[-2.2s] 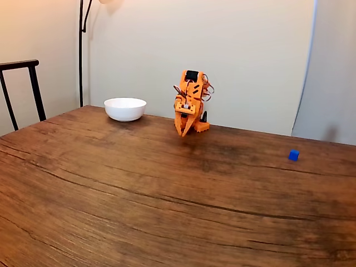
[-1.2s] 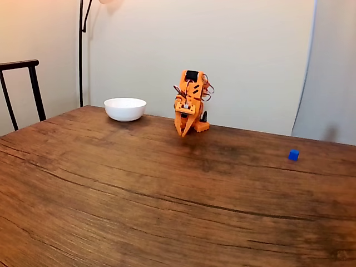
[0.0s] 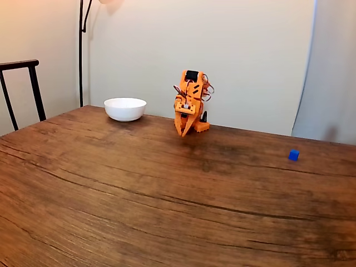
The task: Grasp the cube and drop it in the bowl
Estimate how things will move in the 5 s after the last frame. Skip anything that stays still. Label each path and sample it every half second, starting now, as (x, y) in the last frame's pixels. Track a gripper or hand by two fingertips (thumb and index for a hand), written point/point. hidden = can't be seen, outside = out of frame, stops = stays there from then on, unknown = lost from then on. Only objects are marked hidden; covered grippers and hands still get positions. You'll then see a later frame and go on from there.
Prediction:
gripper: (182, 133)/(182, 133) (183, 133)/(183, 133) (213, 98)/(213, 98) (240, 68)/(240, 68) (267, 67)/(267, 67) (292, 90)/(292, 90) (304, 110)/(304, 110) (310, 130)/(309, 132) (310, 130)/(310, 136) (315, 143)/(316, 151) (311, 146)/(312, 154)

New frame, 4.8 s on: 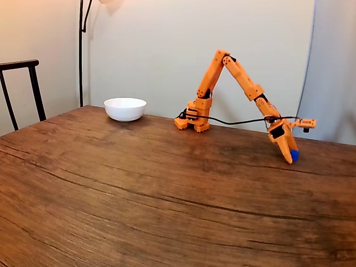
blue cube: (294, 155) (294, 155) (295, 154) (294, 153) (287, 141) (254, 103) (202, 80) (168, 70) (140, 67) (139, 90) (136, 91)
gripper: (312, 145)/(313, 153) (311, 147)/(312, 153) (311, 151)/(311, 153) (311, 151)/(311, 153) (311, 137)/(310, 140) (271, 94)/(264, 96) (205, 66)/(196, 68) (141, 35)/(138, 38) (132, 60)/(134, 62) (129, 83)/(131, 84) (126, 83)/(129, 84)

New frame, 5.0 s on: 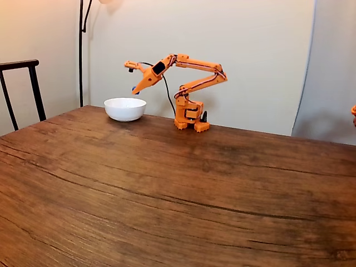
blue cube: (136, 91) (129, 94) (126, 109) hidden hidden hidden hidden hidden hidden hidden hidden
human hand: outside (353, 111)/(348, 107) (355, 104)/(351, 100) outside outside outside outside outside outside outside outside
gripper: (126, 83)/(129, 84) (118, 90)/(122, 91) (117, 87)/(126, 90) (122, 81)/(124, 82) (147, 73)/(148, 74) (168, 79)/(168, 79) (179, 86)/(179, 86) (189, 113)/(189, 113) (192, 127)/(192, 127) (188, 128)/(188, 128) (189, 133)/(188, 133)

